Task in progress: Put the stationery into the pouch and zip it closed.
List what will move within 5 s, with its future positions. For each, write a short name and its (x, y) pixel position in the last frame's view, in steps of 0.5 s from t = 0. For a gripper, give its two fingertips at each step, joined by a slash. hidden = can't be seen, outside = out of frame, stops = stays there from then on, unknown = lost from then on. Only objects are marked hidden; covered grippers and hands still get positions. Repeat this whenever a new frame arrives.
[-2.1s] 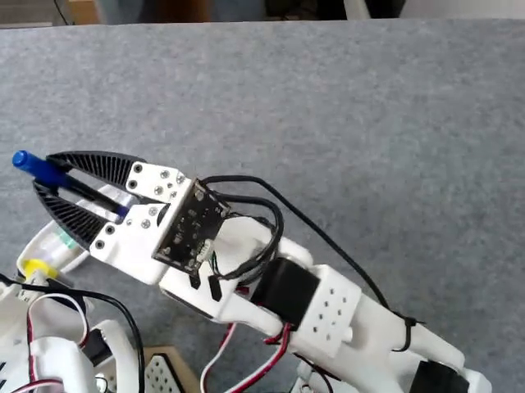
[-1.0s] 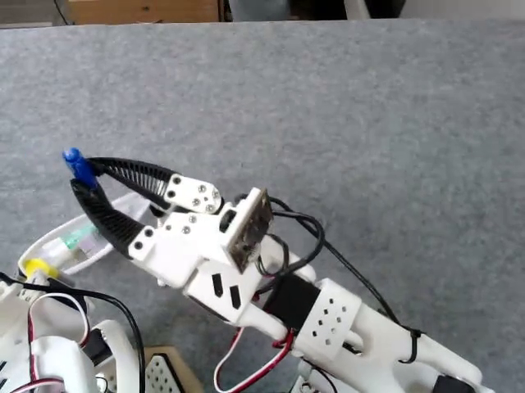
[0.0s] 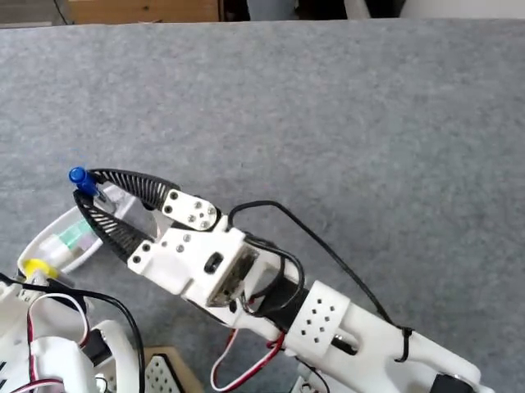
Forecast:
blue capped pen: (92, 188) (66, 242) (64, 243) (27, 262) (19, 268) (17, 269) (17, 269) (20, 265) (41, 248) (92, 232) (122, 223)
pastel pink and blue pen: (162, 233) (162, 233) (162, 233) (162, 233) (162, 233) (162, 233) (167, 233) (172, 219) (178, 169) (205, 146) (210, 148)
white mesh zipper pouch: (79, 228) (79, 228) (74, 230) (39, 239) (28, 243) (26, 244) (26, 244) (30, 242) (53, 232) (98, 225) (126, 221)
left gripper: (22, 273)/(33, 262) (22, 273)/(33, 262) (18, 274)/(29, 264) (0, 291)/(7, 283) (0, 295)/(3, 287) (0, 296)/(2, 288) (0, 296)/(2, 288) (0, 293)/(4, 286) (6, 282)/(15, 273) (39, 265)/(48, 255) (58, 255)/(67, 245)
right gripper: (75, 192)/(89, 171) (79, 196)/(114, 134) (158, 141)/(199, 99) (166, 183)/(201, 153) (153, 209)/(185, 191) (148, 207)/(178, 197) (158, 195)/(175, 191) (159, 176)/(174, 172) (171, 126)/(187, 122) (203, 102)/(227, 92) (200, 107)/(228, 88)

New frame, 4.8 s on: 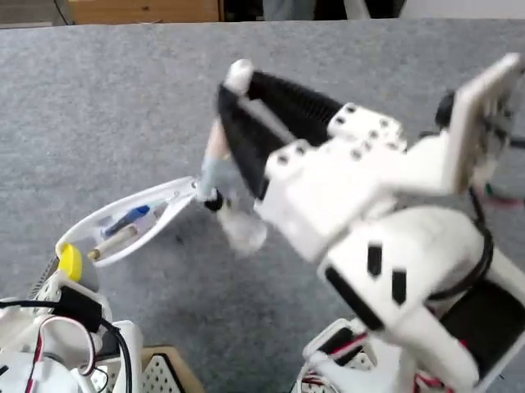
blue capped pen: (122, 223) (122, 223) (122, 223) (118, 223) hidden (154, 221) (150, 222) hidden hidden hidden hidden
pastel pink and blue pen: (221, 133) (194, 170) (166, 207) (146, 220) (153, 233) (166, 221) (171, 204) (169, 200) (166, 196) (161, 202) (158, 205)
white mesh zipper pouch: (126, 221) (126, 221) (126, 222) (122, 221) (137, 226) (154, 218) (153, 210) (147, 208) (143, 207) stops
left gripper: (58, 255)/(67, 245) (58, 255)/(67, 245) (58, 255)/(67, 245) (54, 257)/(63, 245) (60, 252)/(71, 241) (82, 229)/(93, 221) (89, 219)/(98, 212) (82, 220)/(91, 214) (79, 219)/(88, 214) stops
right gripper: (222, 87)/(250, 74) (167, 138)/(194, 110) (112, 189)/(137, 146) (123, 206)/(166, 138) (172, 211)/(206, 156) (203, 204)/(223, 171) (192, 205)/(209, 176) (168, 196)/(179, 177) (170, 162)/(179, 151) (170, 164)/(179, 152) (161, 182)/(169, 169)

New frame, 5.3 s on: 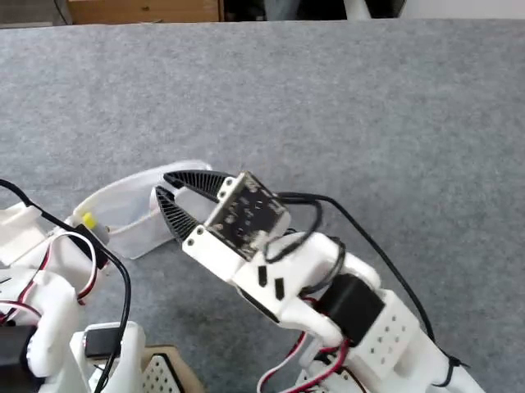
pastel pink and blue pen: (157, 203) (164, 199) (162, 200) (159, 200) (155, 204) (154, 205) (153, 205) (157, 212) (171, 220) hidden hidden
left gripper: (78, 219)/(87, 214) (76, 221)/(85, 215) (74, 222)/(83, 216) (74, 222)/(83, 216) (74, 222)/(83, 216) (73, 222)/(82, 216) (71, 223)/(80, 217) (71, 223)/(80, 218) (71, 223)/(80, 218) (68, 223)/(76, 218) (66, 223)/(74, 218)
right gripper: (157, 188)/(165, 176) (159, 205)/(183, 172) (155, 203)/(191, 151) (146, 200)/(162, 172) (143, 200)/(154, 183) (142, 201)/(152, 186) (142, 202)/(150, 186) (146, 212)/(153, 195) (147, 217)/(173, 161) (214, 193)/(246, 145) (244, 180)/(270, 150)

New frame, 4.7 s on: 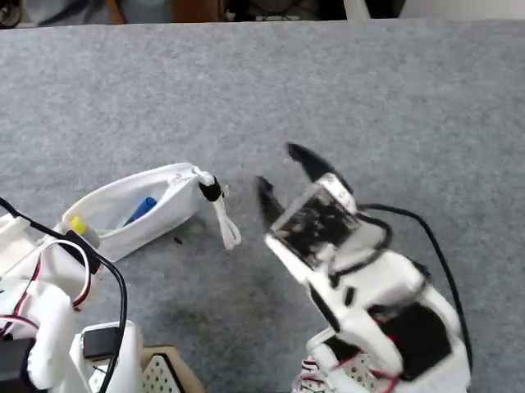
white mesh zipper pouch: (135, 210) (135, 210) (135, 210) (135, 210) (135, 210) (135, 210) (135, 210) (135, 210) (131, 210) (139, 217) (146, 223)
left gripper: (66, 223)/(74, 218) (66, 223)/(74, 218) (66, 223)/(74, 218) (66, 223)/(74, 218) (66, 223)/(74, 218) (66, 223)/(74, 218) (66, 223)/(74, 218) (66, 223)/(74, 218) (62, 224)/(70, 219) (71, 232)/(101, 225) (80, 240)/(132, 232)
right gripper: (258, 178)/(288, 145) (234, 181)/(259, 153) (209, 185)/(229, 162) (197, 200)/(215, 175) (195, 201)/(217, 177) (199, 209)/(224, 174) (195, 196)/(224, 150) (189, 192)/(212, 158) (189, 185)/(198, 172) (181, 180)/(189, 165) (173, 174)/(180, 157)

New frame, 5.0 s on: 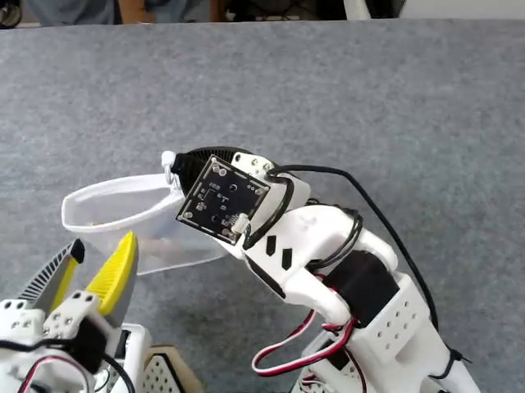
blue capped pen: hidden hidden hidden hidden hidden (163, 256) (153, 275) hidden (146, 270) (172, 291) (169, 288)
pastel pink and blue pen: (164, 244) (189, 252) (208, 259) (201, 262) (194, 266) (188, 269) hidden hidden hidden (189, 293) hidden
white mesh zipper pouch: (146, 223) (166, 228) (181, 231) (176, 234) (171, 237) (165, 243) (154, 256) (151, 260) (148, 266) (185, 285) (172, 280)
left gripper: (80, 240)/(132, 232) (47, 239)/(112, 227) (21, 238)/(97, 223) (25, 231)/(97, 218) (30, 225)/(97, 213) (33, 217)/(98, 210) (35, 204)/(98, 213) (62, 212)/(106, 237) (45, 190)/(58, 195) (0, 196)/(34, 163) (0, 196)/(39, 168)
right gripper: (173, 174)/(180, 157) (196, 174)/(201, 150) (210, 174)/(214, 145) (188, 174)/(192, 147) (166, 174)/(170, 149) (145, 185)/(150, 161) (134, 236)/(138, 213) (138, 264)/(143, 242) (141, 278)/(148, 257) (176, 231)/(177, 205) (171, 243)/(171, 219)

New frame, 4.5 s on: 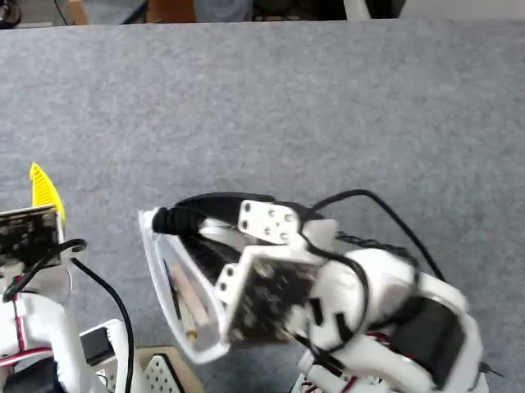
blue capped pen: (172, 291) (169, 288) (165, 286) (162, 284) hidden hidden hidden hidden hidden hidden hidden
pastel pink and blue pen: (189, 293) hidden hidden hidden hidden (205, 262) (208, 267) (210, 272) (218, 281) (243, 311) (250, 309)
white mesh zipper pouch: (185, 285) (172, 280) (158, 275) (150, 269) (164, 259) (177, 248) (186, 252) (189, 258) (193, 268) (203, 297) (208, 293)
left gripper: (0, 196)/(34, 163) (0, 196)/(39, 168) (0, 195)/(43, 174) (2, 199)/(48, 181) (12, 222)/(59, 196) (21, 244)/(70, 211) (32, 232)/(87, 189) (36, 212)/(106, 197) (41, 209)/(124, 241) (61, 229)/(136, 271) (81, 229)/(154, 275)
right gripper: (176, 231)/(177, 205) (171, 243)/(171, 219) (166, 256)/(165, 232) (166, 263)/(164, 239) (183, 245)/(182, 222) (200, 228)/(200, 206) (218, 240)/(217, 216) (228, 257)/(226, 231) (233, 270)/(231, 244) (240, 295)/(235, 268) (246, 274)/(244, 247)

